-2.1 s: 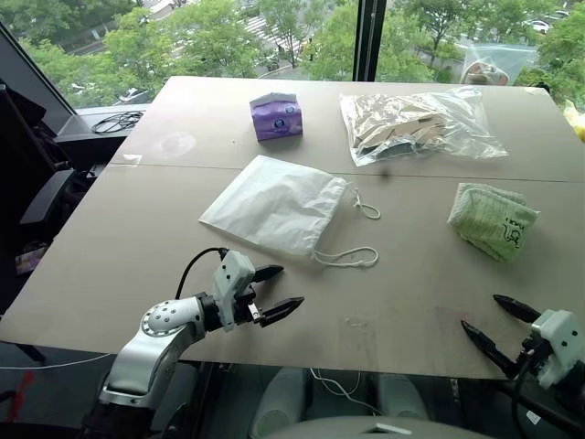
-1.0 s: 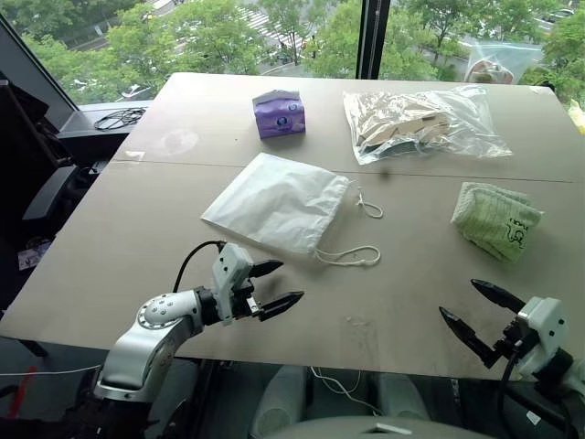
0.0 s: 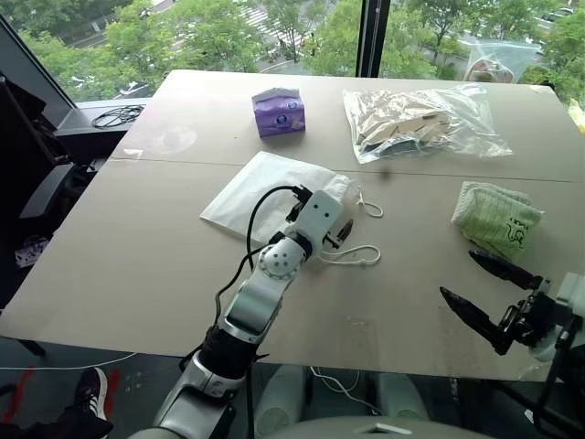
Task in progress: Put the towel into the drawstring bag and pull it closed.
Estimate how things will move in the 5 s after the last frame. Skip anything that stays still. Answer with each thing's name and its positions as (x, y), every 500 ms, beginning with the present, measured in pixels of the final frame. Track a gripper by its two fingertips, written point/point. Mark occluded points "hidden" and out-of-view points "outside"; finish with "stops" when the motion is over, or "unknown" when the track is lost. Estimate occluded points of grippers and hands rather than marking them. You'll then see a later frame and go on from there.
white drawstring bag: (278, 204) (272, 196) (256, 191) (258, 190) (264, 189) (271, 188) (289, 183) (303, 180) (305, 172) (305, 150) (320, 160)
green towel: (495, 220) (495, 220) (495, 220) (491, 219) (487, 217) (484, 216) (377, 201) (351, 225) (353, 227) (356, 197) (363, 196)
left gripper: (324, 207)/(353, 219) (301, 207)/(319, 220) (289, 202)/(296, 207) (287, 200)/(293, 202) (291, 198)/(296, 200) (294, 197)/(300, 198) (310, 187)/(315, 189) (322, 192)/(325, 195) (346, 215)/(349, 217) (364, 208)/(367, 210) (379, 193)/(382, 196)
right gripper: (440, 287)/(469, 251) (441, 283)/(470, 247) (450, 262)/(487, 234) (476, 242)/(510, 220) (479, 235)/(500, 220) (481, 229)/(490, 220) (384, 211)/(388, 205) (358, 234)/(364, 227) (353, 227)/(357, 221) (359, 195)/(364, 189) (368, 190)/(374, 185)

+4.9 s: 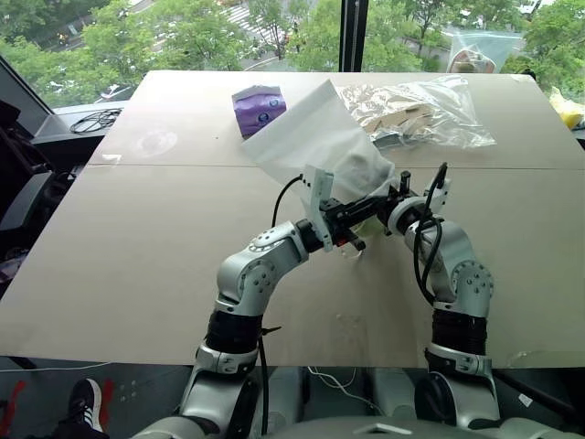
white drawstring bag: (320, 154) (321, 186) (316, 183) (316, 184) (313, 189) (324, 194) (334, 200) (337, 201) (338, 203) (335, 207) (329, 207)
green towel: (363, 192) (364, 212) (356, 208) (352, 199) (341, 190) (347, 195) (353, 199) (354, 200) (353, 203) (348, 213) (347, 213)
left gripper: (384, 197)/(387, 199) (360, 177)/(362, 180) (354, 169)/(356, 172) (357, 178)/(359, 180) (368, 192)/(370, 195) (362, 184)/(363, 187) (355, 175)/(357, 178) (353, 175)/(355, 177) (347, 174)/(353, 179) (325, 197)/(340, 212) (320, 239)/(332, 256)
right gripper: (367, 191)/(374, 186) (369, 186)/(377, 182) (354, 232)/(377, 222) (354, 229)/(363, 221) (354, 204)/(361, 197) (376, 213)/(393, 202) (399, 222)/(425, 207) (394, 218)/(411, 209) (396, 205)/(399, 201) (404, 192)/(409, 189) (406, 194)/(410, 190)

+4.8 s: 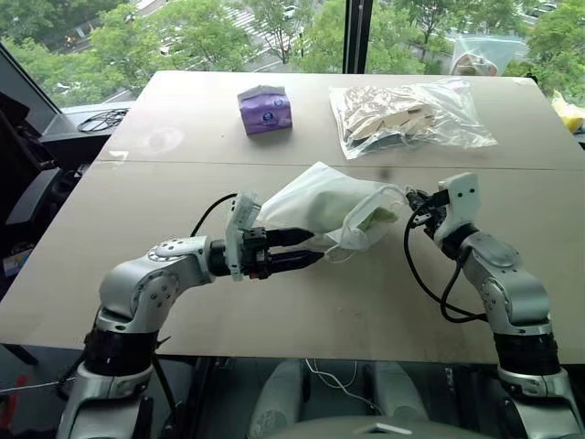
white drawstring bag: (329, 208) (329, 206) (355, 185) (363, 159) (369, 138) (374, 140) (377, 146) (376, 165) (369, 145) (363, 172) (362, 198)
green towel: (347, 213) (346, 212) (368, 188) (372, 161) (374, 139) (378, 145) (382, 158) (378, 176) (371, 152) (367, 176) (367, 201)
left gripper: (314, 234)/(324, 254) (327, 245)/(343, 259) (268, 201)/(276, 207) (193, 130)/(198, 131) (159, 28)/(166, 30) (154, 17)/(160, 18) (152, 28)/(158, 30) (161, 41)/(167, 43) (145, 75)/(151, 77) (224, 146)/(238, 154) (267, 175)/(291, 195)
right gripper: (406, 194)/(410, 190) (406, 193)/(410, 189) (466, 167)/(471, 165) (535, 144)/(540, 143) outside outside outside outside (576, 120)/(581, 118) (485, 183)/(501, 174) (432, 218)/(463, 201)

